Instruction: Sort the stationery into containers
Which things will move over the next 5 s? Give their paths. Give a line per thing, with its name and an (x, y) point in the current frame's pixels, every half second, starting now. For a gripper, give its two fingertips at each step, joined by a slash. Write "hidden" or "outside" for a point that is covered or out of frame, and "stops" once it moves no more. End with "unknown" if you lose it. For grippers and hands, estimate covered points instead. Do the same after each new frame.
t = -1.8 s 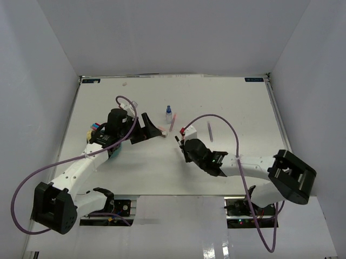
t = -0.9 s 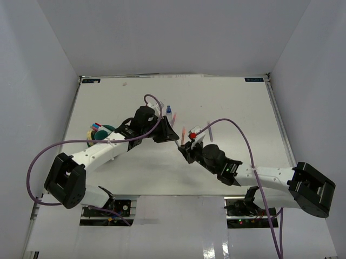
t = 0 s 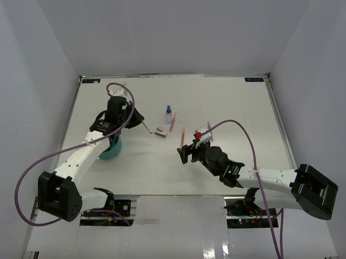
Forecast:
white marker with black cap: (146, 126) (112, 121) (101, 125) (103, 127) (103, 127) hidden (103, 127) (103, 127) (103, 127) (103, 127) hidden
purple pen: (210, 131) (210, 131) (210, 131) hidden hidden hidden (187, 138) (180, 142) (172, 141) (159, 137) (124, 131)
robot's left gripper: (142, 119)/(144, 118) (105, 114)/(107, 113) (94, 118)/(96, 117) (92, 121)/(105, 113) (102, 121)/(117, 114) (112, 122)/(126, 116) (144, 130)/(157, 127) (170, 136)/(183, 134) (176, 134)/(178, 134) (169, 131)/(170, 131) (113, 124)/(115, 123)
robot's right gripper: (178, 148)/(192, 140) (180, 149)/(196, 141) (180, 149)/(195, 141) (192, 141)/(208, 138) (202, 135)/(219, 134) (208, 135)/(214, 135) (202, 140)/(203, 140) (179, 146)/(180, 145) (178, 147)/(179, 145) (173, 150)/(187, 138) (174, 150)/(188, 139)

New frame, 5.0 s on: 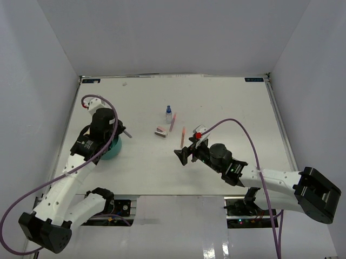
orange pen: (183, 138) (183, 138) (183, 138) (183, 138) (183, 138) hidden (188, 142) (184, 142) (182, 142) (182, 141) (177, 141)
robot's left gripper: (119, 123)/(121, 122) (92, 137)/(94, 136) (89, 136)/(92, 134) (87, 139)/(99, 130) (105, 131)/(120, 125) (118, 129)/(133, 126) (151, 138)/(166, 136) (170, 136)/(183, 133) (178, 137)/(186, 135) (184, 138)/(186, 138) (176, 135)/(178, 135)
robot's right gripper: (174, 150)/(188, 138) (175, 150)/(189, 139) (177, 151)/(191, 140) (181, 146)/(198, 139) (177, 137)/(191, 133) (182, 139)/(189, 138) (192, 146)/(193, 146) (184, 144)/(185, 144) (184, 146)/(185, 145) (184, 145)/(186, 144) (179, 149)/(192, 139)

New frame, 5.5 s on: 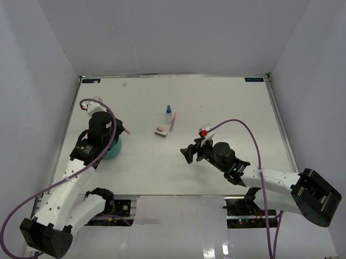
pink pen: (173, 122) (173, 122) (173, 122) (173, 122) (173, 122) hidden hidden hidden hidden hidden (187, 134)
robot's left gripper: (118, 122)/(120, 121) (101, 133)/(103, 132) (94, 136)/(96, 134) (92, 138)/(95, 136) (88, 139)/(101, 131) (100, 135)/(117, 128) (102, 134)/(119, 128) (103, 134)/(120, 128) (104, 135)/(120, 129) (118, 134)/(133, 130) (150, 136)/(163, 133)
robot's right gripper: (181, 149)/(194, 140) (181, 149)/(194, 140) (181, 148)/(195, 139) (181, 149)/(195, 140) (179, 141)/(194, 134) (167, 125)/(184, 122) (170, 125)/(184, 124) (171, 127)/(184, 125) (181, 125)/(185, 125) (193, 132)/(194, 131) (189, 138)/(191, 137)

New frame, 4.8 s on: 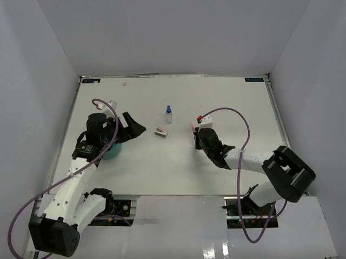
pink pen: (194, 132) (179, 135) (178, 137) (175, 137) (154, 134) (108, 134) hidden hidden hidden hidden hidden
robot's left gripper: (133, 133)/(145, 128) (162, 137)/(175, 133) (173, 134)/(182, 131) (178, 132)/(180, 131) (144, 122)/(146, 121) (101, 133)/(103, 131) (94, 136)/(96, 134) (94, 138)/(96, 137) (90, 141)/(102, 133) (101, 134)/(116, 127) (105, 135)/(121, 129)
robot's right gripper: (195, 137)/(197, 136) (184, 141)/(185, 140) (182, 143)/(183, 142) (181, 145)/(186, 139) (178, 147)/(191, 136) (179, 149)/(191, 138) (179, 149)/(191, 139) (178, 149)/(190, 139) (176, 151)/(187, 139) (164, 143)/(174, 130) (158, 140)/(168, 128)

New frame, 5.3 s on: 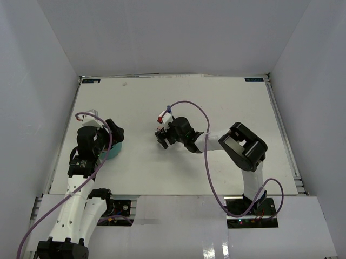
small pink stapler: (161, 132) (162, 133) (165, 138) (163, 139) (164, 140) (166, 139) (167, 139) (168, 138) (164, 138) (136, 128) hidden
robot's left gripper: (106, 134)/(122, 129) (109, 134)/(124, 129) (126, 136)/(138, 131) (148, 139)/(159, 134) (156, 137)/(165, 133) (159, 137)/(166, 134) (161, 137)/(167, 135) (163, 136)/(166, 135) (161, 137)/(164, 135) (132, 125)/(137, 123) (112, 130)/(118, 128)
robot's right gripper: (158, 140)/(167, 130) (158, 138)/(165, 131) (166, 143)/(170, 139) (164, 143)/(167, 137) (164, 144)/(168, 138) (166, 144)/(169, 139) (166, 143)/(169, 138) (166, 144)/(170, 137) (164, 147)/(174, 133) (172, 148)/(183, 136) (173, 148)/(185, 136)

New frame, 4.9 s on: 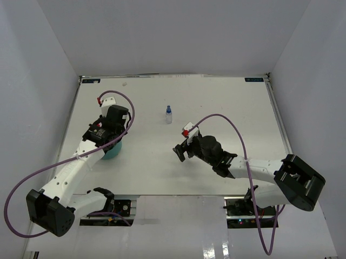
robot's left gripper: (113, 130)/(119, 128) (110, 131)/(116, 130) (108, 130)/(114, 130) (108, 135)/(114, 134) (106, 134)/(120, 133) (138, 117)/(155, 116) (162, 108)/(177, 108) (165, 108)/(174, 108) (167, 108)/(172, 108) (163, 109)/(167, 109) (125, 104)/(130, 102)
robot's right gripper: (173, 148)/(185, 136) (173, 149)/(185, 137) (173, 149)/(185, 137) (173, 150)/(185, 138) (173, 151)/(185, 139) (179, 144)/(192, 133) (183, 144)/(197, 133) stops

